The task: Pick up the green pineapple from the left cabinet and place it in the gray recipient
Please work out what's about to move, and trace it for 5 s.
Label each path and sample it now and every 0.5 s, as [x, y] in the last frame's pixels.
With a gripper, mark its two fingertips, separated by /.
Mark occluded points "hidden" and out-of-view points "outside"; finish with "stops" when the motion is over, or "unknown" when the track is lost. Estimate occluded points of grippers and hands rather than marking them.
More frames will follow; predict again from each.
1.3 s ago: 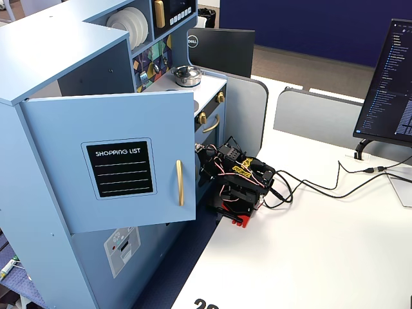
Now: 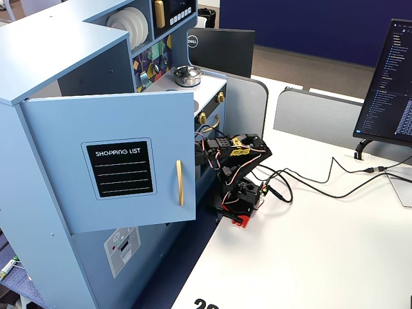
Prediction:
green toy pineapple: hidden hidden hidden hidden hidden hidden hidden hidden [156, 85] [144, 91] hidden
black robot gripper: [171, 170]/[171, 175] [153, 153]/[154, 171] [141, 152]/[142, 169] [137, 152]/[138, 167] [133, 152]/[134, 164] [144, 141]/[142, 151] [164, 122]/[159, 131] [164, 96]/[157, 104] [156, 81]/[148, 91] [151, 85]/[143, 97] [159, 89]/[152, 100]

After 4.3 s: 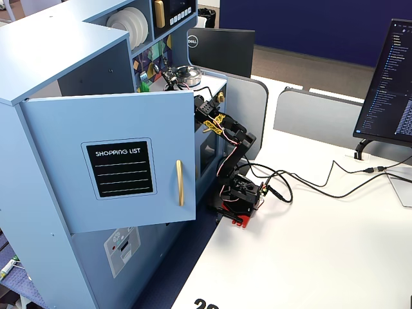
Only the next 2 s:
black robot gripper: [147, 84]/[139, 96] [156, 88]/[148, 99] [175, 110]/[170, 119] [192, 159]/[193, 164] [189, 187]/[191, 189]

